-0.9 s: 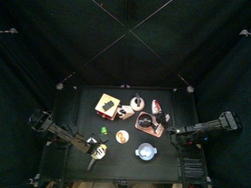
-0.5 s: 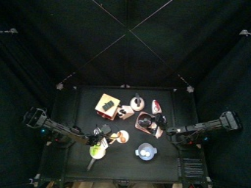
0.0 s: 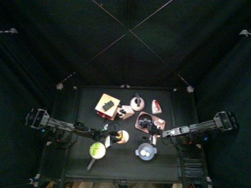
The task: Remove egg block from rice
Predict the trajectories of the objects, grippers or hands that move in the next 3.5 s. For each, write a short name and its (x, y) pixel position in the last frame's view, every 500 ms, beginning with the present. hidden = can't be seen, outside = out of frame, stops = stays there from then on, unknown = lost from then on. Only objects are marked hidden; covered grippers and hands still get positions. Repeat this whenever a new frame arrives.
yellow egg block: (120, 135) (125, 135) (130, 135) (132, 135) stops
robot's left gripper: (118, 138) (123, 136) (126, 136) stops
robot's right gripper: (143, 132) (140, 136) (138, 135) stops

